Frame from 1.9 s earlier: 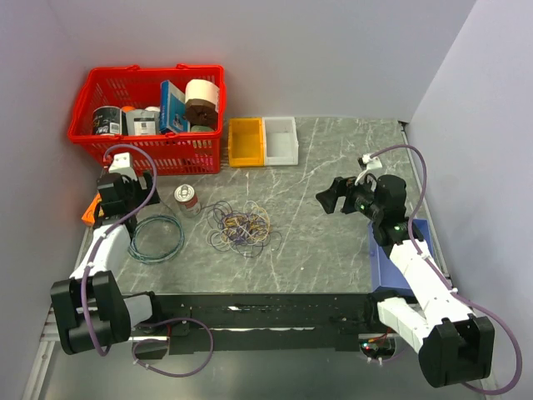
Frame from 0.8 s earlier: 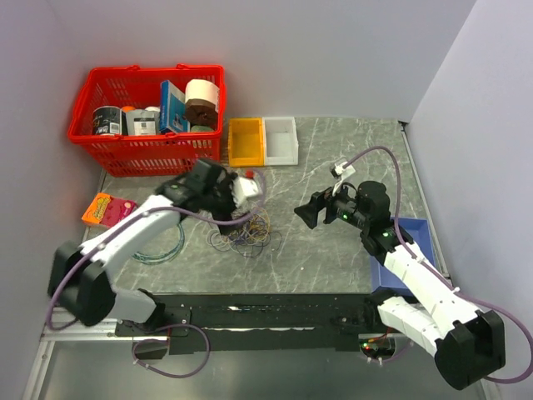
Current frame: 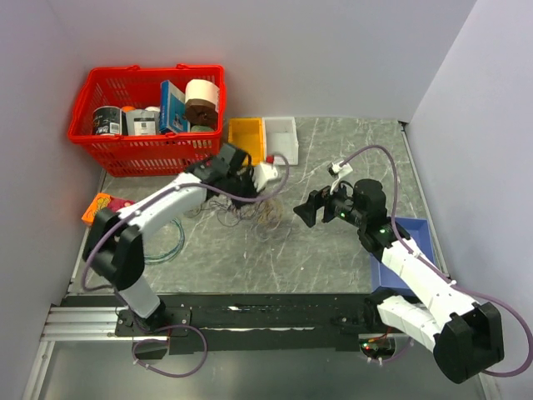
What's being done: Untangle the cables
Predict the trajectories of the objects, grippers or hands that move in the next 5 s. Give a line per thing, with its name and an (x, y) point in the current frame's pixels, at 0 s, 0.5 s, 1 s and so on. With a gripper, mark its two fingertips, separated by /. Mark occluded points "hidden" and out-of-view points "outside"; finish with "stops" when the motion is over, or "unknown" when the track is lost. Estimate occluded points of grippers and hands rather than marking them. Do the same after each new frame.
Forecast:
tangle of yellow and purple cables: (248, 209) (267, 174) (259, 203) (256, 214) (255, 217) (252, 223) (249, 229) (246, 234) stops
white cable: (250, 211) (266, 174) (262, 205) (260, 216) (261, 215) (270, 204) (280, 194) (294, 179) (337, 141) (337, 109) (301, 78)
dark purple cable: (245, 209) (270, 178) (259, 205) (256, 214) (255, 217) (252, 224) (248, 230) (245, 236) (244, 236) (243, 233) (243, 232)
dark purple cable: (245, 209) (270, 178) (259, 205) (256, 214) (255, 217) (252, 224) (248, 230) (245, 236) (244, 236) (243, 233) (243, 232)
robot's left gripper: (255, 201)/(255, 201) (261, 158)/(262, 158) (259, 197)/(259, 197) (260, 199)/(260, 199) (259, 200)/(259, 200) (254, 210)/(254, 211) (246, 221)/(248, 227) (237, 225)/(241, 236) (233, 222)/(238, 235) (237, 178)/(245, 201) (232, 159)/(247, 182)
robot's right gripper: (294, 208)/(314, 196) (302, 200)/(324, 182) (288, 180)/(299, 168) (275, 185)/(281, 177) (269, 183)/(269, 183) (284, 171)/(284, 171) (310, 126)/(310, 126) (345, 77)/(345, 77) (409, 18)/(409, 18) (374, 30)/(374, 30) (335, 31)/(335, 31)

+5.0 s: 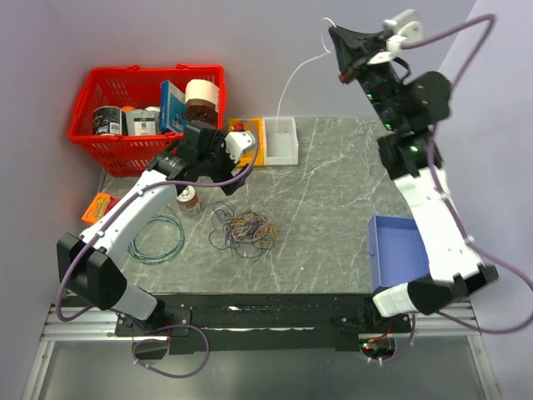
white cable: (297, 75) (285, 68) (286, 78) (285, 93) (283, 113) (282, 132) (281, 142) stops
robot's left gripper: (226, 161)/(243, 183) (206, 168)/(226, 187) (204, 168)/(224, 186) (201, 167)/(221, 185) (201, 167)/(221, 185) (202, 168)/(222, 186) (208, 172)/(226, 191) (231, 206)/(243, 227) (238, 224)/(240, 228) (241, 223)/(241, 223) (241, 223)/(241, 223)
robot's right gripper: (330, 26)/(330, 26) (293, 19)/(293, 19) (299, 31)/(299, 31) (304, 42)/(304, 42) (297, 75)/(297, 75) (281, 113)/(284, 112) (272, 124)/(292, 116) (280, 151)/(297, 144) (261, 217)/(268, 212) (249, 210)/(250, 207) (251, 217)/(253, 214)

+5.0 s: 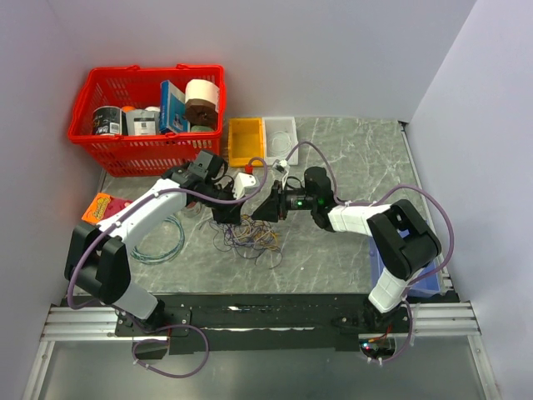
tangle of yellow and purple cables: (247, 234) (247, 234) (247, 234) (247, 234) (243, 234) (243, 230) (281, 212) (285, 212) (290, 220) (290, 221) (251, 215)
dark purple cable: (247, 235) (247, 235) (247, 235) (247, 235) (247, 230) (256, 207) (288, 160) (296, 134) (328, 119) (353, 120) (385, 98)
dark purple cable: (247, 236) (247, 236) (247, 236) (247, 236) (245, 237) (246, 235) (283, 218) (290, 217) (300, 222) (301, 223) (266, 215)
robot's left gripper: (241, 223)/(241, 223) (241, 223)/(241, 223) (241, 223)/(241, 223) (241, 223)/(241, 223) (234, 220)/(236, 226) (231, 218)/(236, 229) (232, 210)/(239, 225) (266, 184)/(274, 206) (287, 206)/(295, 224) (294, 227)/(295, 228) (250, 215)/(252, 218)
robot's right gripper: (251, 218)/(253, 214) (255, 215)/(257, 209) (250, 221)/(252, 216) (251, 218)/(251, 218) (260, 199)/(260, 199) (281, 130)/(281, 130) (311, 63)/(311, 63) (309, 37)/(309, 37) outside outside outside

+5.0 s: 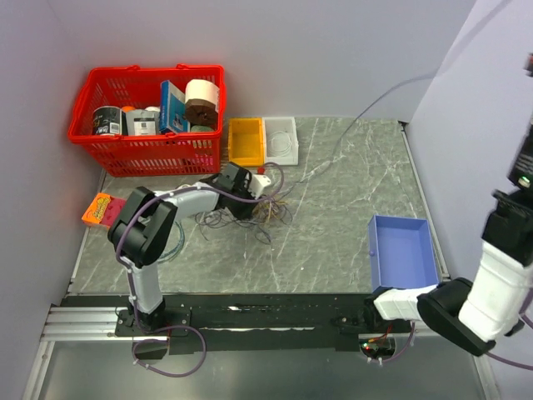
dark purple cable: (387, 96) hidden (454, 127) (445, 157) (430, 197) (396, 235) (396, 245) (398, 249) stops
robot's left gripper: (247, 213)/(250, 216) (237, 208)/(241, 213) (234, 213)/(238, 219) (233, 215)/(237, 221) (233, 216)/(238, 221) (234, 217)/(238, 222) (235, 216)/(240, 221) (238, 215)/(242, 221) (237, 216)/(241, 222) (235, 207)/(243, 218) (228, 206)/(237, 215)
robot's right gripper: outside outside (516, 51)/(516, 51) (523, 76)/(523, 76) (512, 88)/(512, 88) (435, 172)/(435, 172) (438, 194)/(438, 194) (408, 237)/(408, 237) (403, 213)/(421, 238) (317, 190)/(338, 187) (260, 236)/(266, 231)

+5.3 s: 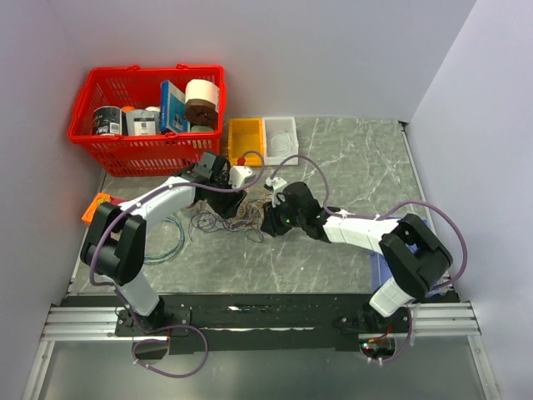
tangle of yellow and purple cables: (237, 217) (237, 217) (237, 217) (235, 216) (234, 218) (233, 220) (230, 221) (228, 220) stops
dark purple cable: (256, 215) (256, 215) (256, 214) (255, 212) (275, 193) (302, 170) (353, 144) (386, 136) (389, 142) (379, 135) (378, 130)
robot's left gripper: (227, 206)/(236, 215) (227, 206)/(235, 216) (226, 207)/(235, 217) (234, 189)/(249, 207) (247, 208)/(254, 215) (242, 211)/(251, 220) (237, 209)/(246, 219) (226, 202)/(239, 214) (221, 186)/(238, 203) (243, 150)/(256, 171) (276, 201)/(278, 225)
robot's right gripper: (262, 228)/(267, 225) (278, 210)/(286, 207) (281, 210)/(285, 209) (284, 203)/(284, 203) (291, 166)/(291, 166) (362, 85)/(362, 85) (524, 9)/(524, 9) outside outside outside outside

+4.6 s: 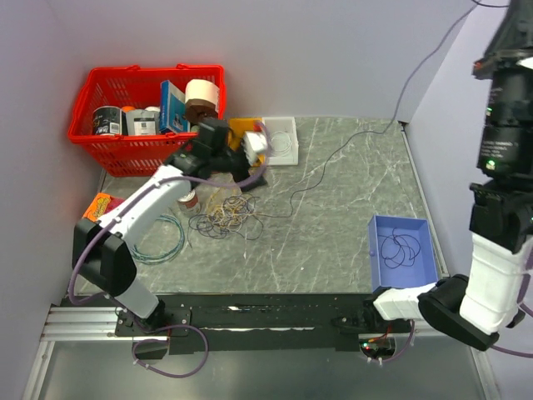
dark purple cable: (373, 131) (380, 130) (384, 128) (383, 127) (336, 151) (278, 189) (268, 202) (262, 202) (267, 225) (267, 227) (300, 191)
robot's left gripper: (261, 164)/(269, 186) (277, 204)/(279, 226) (279, 223)/(279, 223) (281, 117)/(281, 117) (270, 120)/(270, 120) (277, 158)/(277, 158) (284, 171)/(284, 171) (285, 174)/(285, 174) (285, 174)/(285, 174) (285, 174)/(285, 174) (266, 170)/(274, 180)
robot's right gripper: outside outside outside outside (402, 43)/(402, 43) (287, 177)/(287, 177) (278, 184)/(280, 182) (279, 181)/(284, 177) (282, 203)/(294, 191) (279, 202)/(296, 187) (309, 176)/(309, 176)

